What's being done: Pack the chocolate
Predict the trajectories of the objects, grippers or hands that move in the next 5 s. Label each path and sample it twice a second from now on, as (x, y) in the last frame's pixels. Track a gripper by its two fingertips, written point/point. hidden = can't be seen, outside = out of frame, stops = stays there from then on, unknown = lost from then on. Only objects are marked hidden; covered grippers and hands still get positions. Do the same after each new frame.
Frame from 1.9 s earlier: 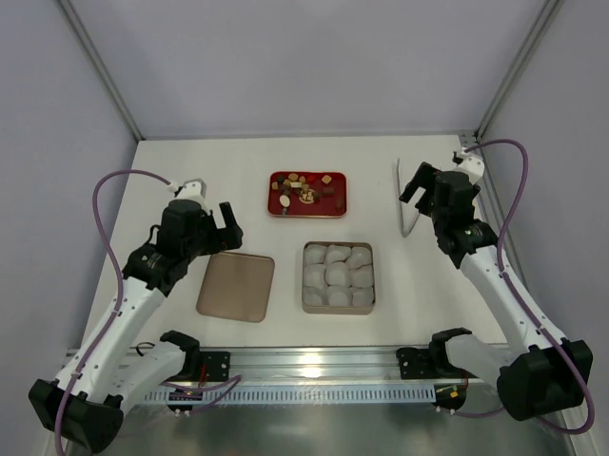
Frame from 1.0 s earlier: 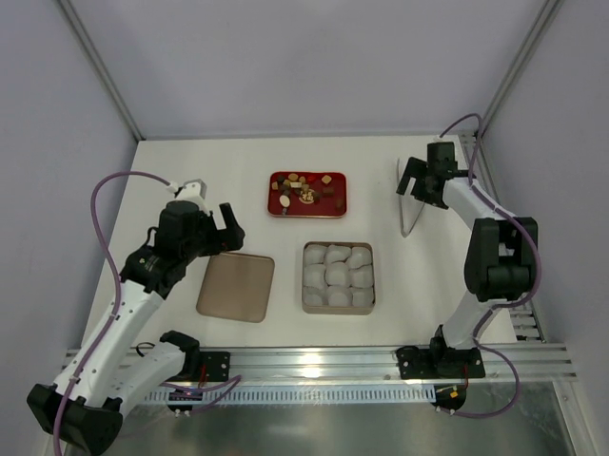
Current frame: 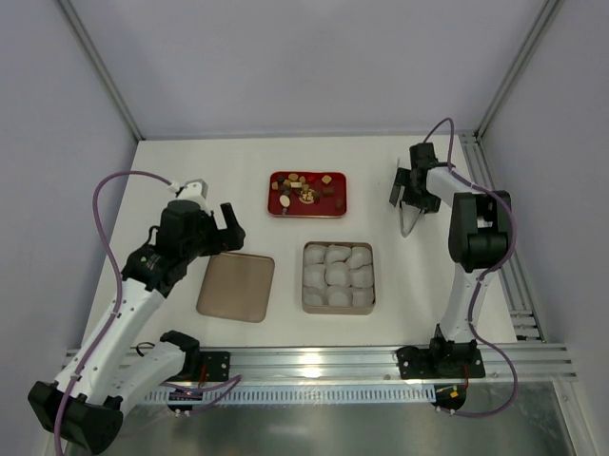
metal tongs: (408, 198) (408, 198) (408, 186) (400, 178) (360, 187) (332, 198) (329, 203) (326, 203) (327, 202) (336, 209) (342, 231)
small dark brown chocolate: (316, 195) (316, 195) (316, 195) (316, 195) (316, 195) (316, 195) (316, 195) hidden (319, 190) (320, 193) (317, 214)
robot's right gripper: (396, 206)/(424, 212) (398, 207)/(420, 212) (401, 197)/(419, 202) (404, 183)/(420, 186) (355, 194)/(368, 194) (327, 210)/(337, 208) (327, 215)/(336, 213) (324, 214)/(335, 212) (324, 212)/(331, 211) (337, 214)/(344, 212) (338, 245)/(346, 243)

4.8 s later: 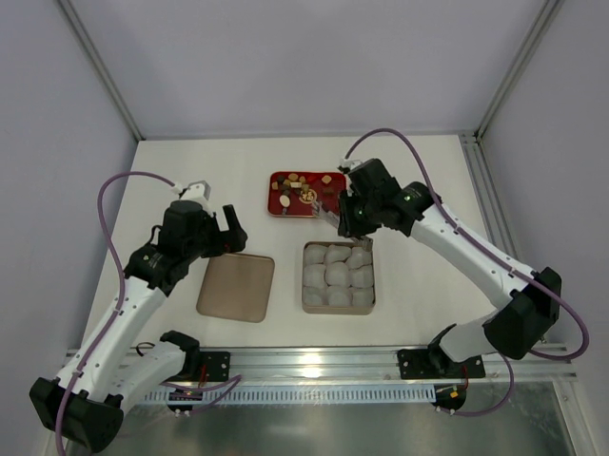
metal tongs: (342, 224) (342, 247) (340, 261) (340, 253) (349, 222) (346, 201) (340, 194) (338, 196) (338, 197) (339, 197) (343, 198)
small dark brown chocolate: (318, 205) (316, 233) (315, 250) hidden (314, 254) stops
robot's right gripper: (340, 232)/(348, 231) (342, 266)/(349, 264) (340, 272)/(348, 270) (340, 273)/(354, 269) (349, 226)/(363, 224) (337, 201)/(351, 199) (336, 203)/(350, 201) (334, 207)/(347, 206) (335, 207)/(345, 206) (336, 207)/(345, 206) (339, 203)/(349, 202)

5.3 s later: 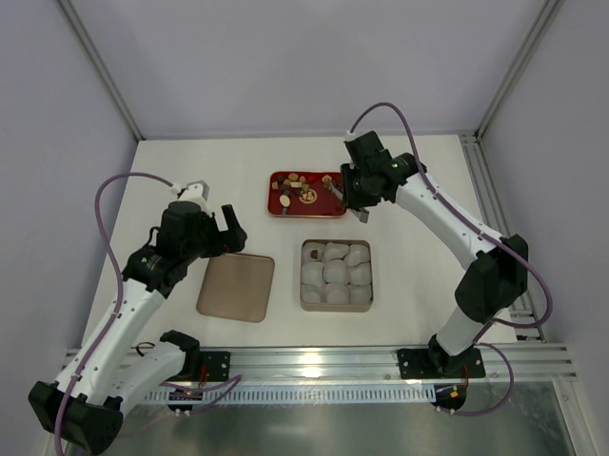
metal tongs: (345, 199) (360, 230) (358, 260) (357, 264) (354, 253) (343, 226) (302, 203) stops
brown rectangular chocolate: (330, 184) (335, 209) (332, 244) (331, 250) stops
robot's right gripper: (344, 206)/(354, 205) (358, 237)/(368, 235) (358, 267)/(367, 265) (357, 273)/(368, 271) (356, 272)/(370, 269) (343, 235)/(357, 232) (299, 210)/(312, 206) (298, 212)/(310, 209) (298, 217)/(308, 214) stops

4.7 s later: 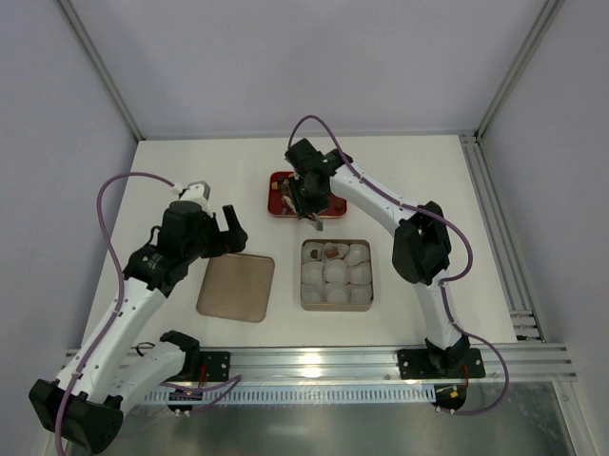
metal tongs: (302, 209) (302, 205) (307, 200) (332, 206) (367, 237) (380, 264) (376, 262) (360, 241) (322, 206) (300, 200) (301, 198)
white oval chocolate: (286, 200) (288, 196) (292, 191) (312, 191) (344, 219) (358, 249) (354, 254) (352, 259) stops
robot's right gripper: (300, 219)/(311, 215) (301, 218)/(310, 215) (305, 207)/(313, 204) (329, 208)/(338, 205) (372, 253)/(382, 251) (379, 273)/(389, 272) (373, 273)/(387, 270) (362, 248)/(377, 245) (309, 208)/(320, 205) (296, 209)/(307, 207) (296, 209)/(305, 208)

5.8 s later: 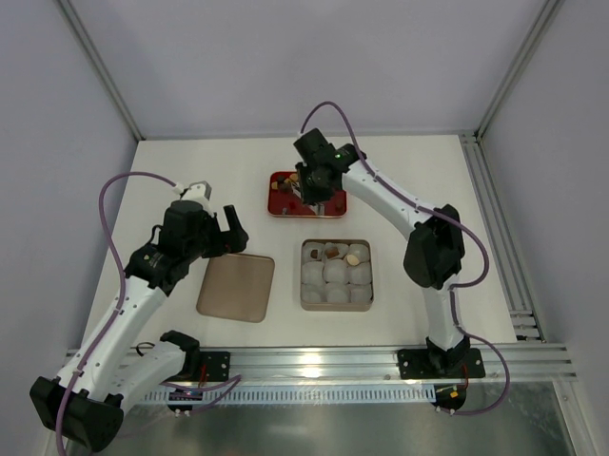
metal tongs: (307, 198) (321, 210) (344, 249) (344, 276) (340, 282) (341, 272) (323, 212) (307, 187) (308, 190) stops
dark square chocolate: (294, 188) (303, 196) (319, 229) (316, 259) (314, 273) (316, 279) stops
robot's right gripper: (303, 205)/(311, 204) (320, 211)/(328, 210) (348, 250)/(356, 249) (343, 286)/(351, 283) (339, 291)/(348, 288) (340, 284)/(352, 280) (324, 219)/(337, 216) (303, 197)/(316, 193) (304, 198)/(316, 194) (304, 201)/(315, 198) (304, 201)/(314, 199)

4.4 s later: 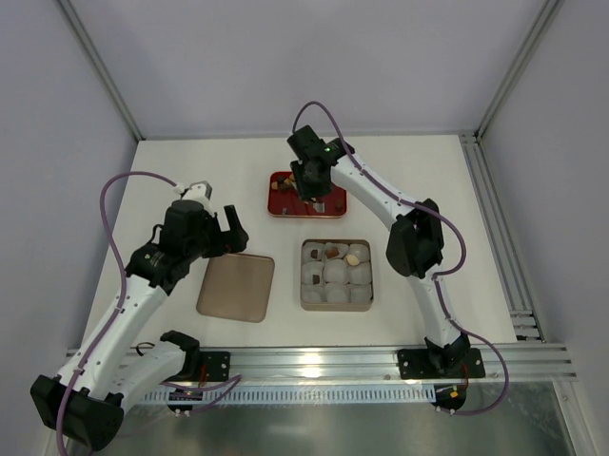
metal tongs: (307, 194) (307, 194) (308, 195) (312, 194) (321, 198) (342, 216) (358, 256) (361, 271) (352, 247) (344, 223) (334, 186)
white rectangular chocolate: (296, 184) (296, 184) (296, 184) (299, 184) (306, 185) (320, 198) (330, 239) (334, 266) (333, 270) stops
robot's right gripper: (304, 201)/(315, 198) (304, 201)/(314, 199) (305, 202)/(314, 200) (308, 201)/(317, 198) (316, 203)/(325, 200) (340, 220)/(351, 218) (362, 264)/(372, 261) (364, 291)/(374, 287) (363, 289)/(377, 285) (343, 232)/(358, 228) (331, 192)/(342, 190)

